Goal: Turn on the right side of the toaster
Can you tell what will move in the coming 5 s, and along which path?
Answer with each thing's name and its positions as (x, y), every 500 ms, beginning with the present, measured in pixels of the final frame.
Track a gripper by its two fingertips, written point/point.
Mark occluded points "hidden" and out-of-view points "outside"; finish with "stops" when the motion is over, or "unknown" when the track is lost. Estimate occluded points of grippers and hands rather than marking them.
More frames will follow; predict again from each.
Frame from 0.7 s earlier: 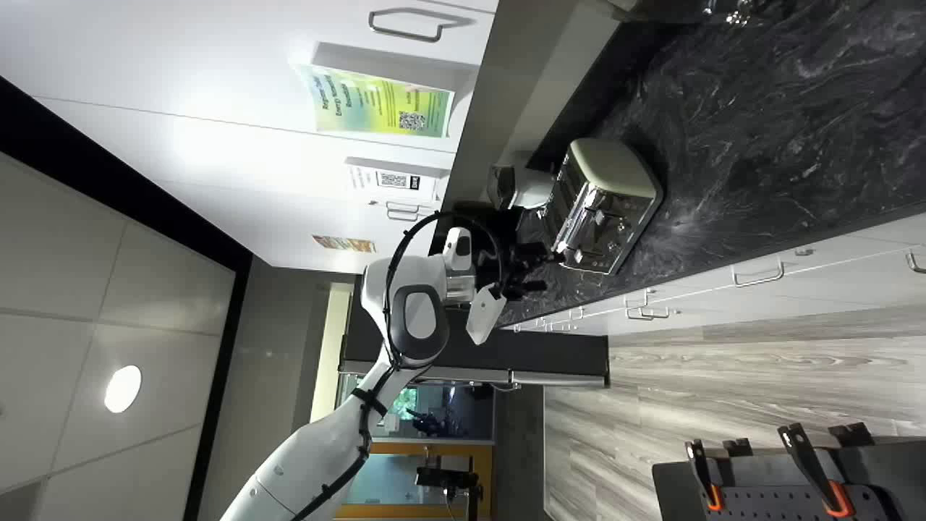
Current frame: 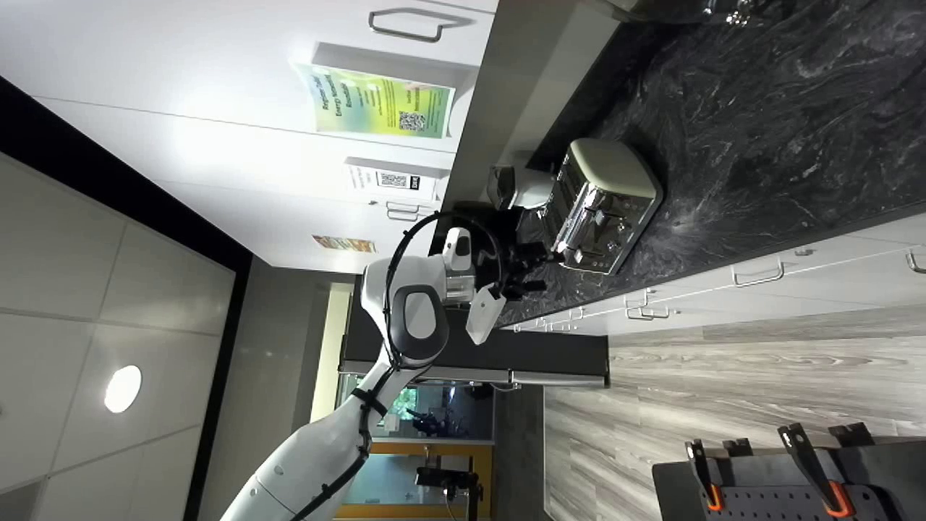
gripper: (561, 257)/(545, 284) (552, 251)/(540, 280) (566, 231)/(557, 259) (578, 225)/(573, 239) (579, 229)/(579, 230) (584, 232)/(584, 233) (590, 232)/(590, 232) (594, 222)/(594, 223) (600, 216)/(600, 216) (609, 216)/(609, 217) (618, 217)/(617, 217)

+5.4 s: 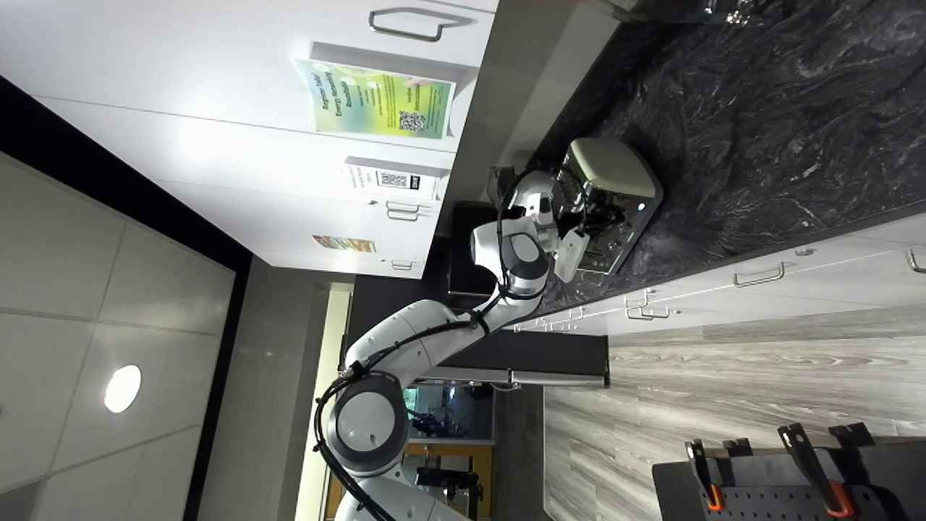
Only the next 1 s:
gripper: (621, 217)/(621, 217) (619, 216)/(619, 216) (599, 220)/(599, 220)

